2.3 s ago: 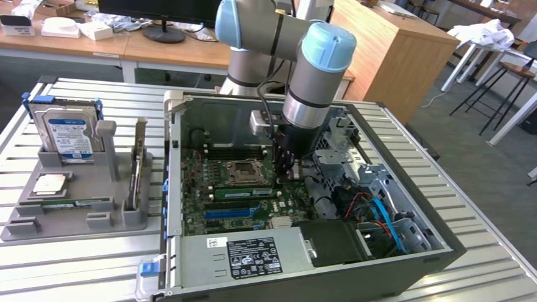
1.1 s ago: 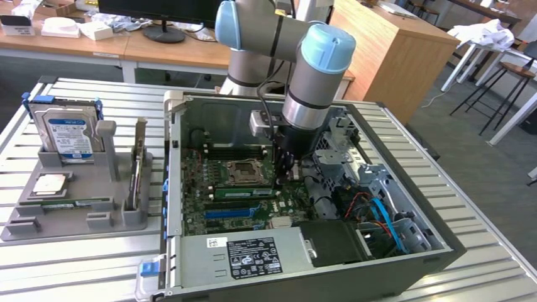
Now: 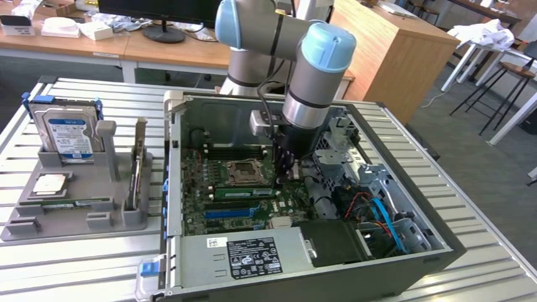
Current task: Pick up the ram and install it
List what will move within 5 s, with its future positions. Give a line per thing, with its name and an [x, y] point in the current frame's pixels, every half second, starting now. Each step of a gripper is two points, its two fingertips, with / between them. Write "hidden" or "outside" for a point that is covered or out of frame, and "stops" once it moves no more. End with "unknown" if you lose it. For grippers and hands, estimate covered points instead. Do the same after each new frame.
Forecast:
black robot gripper: [274, 189]/[274, 186] [276, 186]/[276, 184] [275, 184]/[275, 182] [271, 184]/[271, 182] [266, 184]/[266, 181] [261, 184]/[261, 181] [254, 185]/[254, 182] [249, 185]/[249, 182] [244, 185]/[244, 182] [239, 185]/[239, 183] [237, 185]/[237, 183]

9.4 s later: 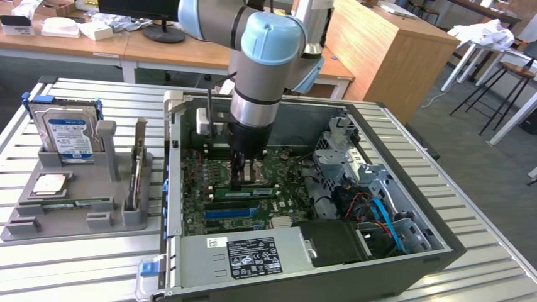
black robot gripper: [235, 190]/[235, 188] [235, 191]/[235, 188] [235, 191]/[235, 189] [235, 192]/[235, 189] [235, 192]/[235, 189] [235, 192]/[235, 190] [235, 192]/[235, 190] [235, 191]/[235, 189] [236, 187]/[236, 185] [237, 182]/[237, 180] [239, 176]/[239, 174]

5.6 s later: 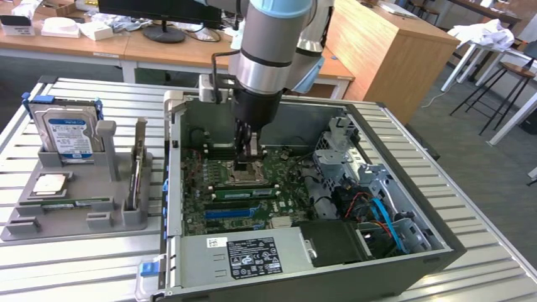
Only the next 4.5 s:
black robot gripper: [240, 169]/[240, 167] [242, 163]/[242, 161] [243, 157]/[243, 154] [244, 154]/[244, 151] [245, 152]/[245, 149] [246, 152]/[246, 149] [253, 152]/[253, 149] [259, 152]/[259, 149] [263, 152]/[263, 150] [265, 153]/[265, 150]

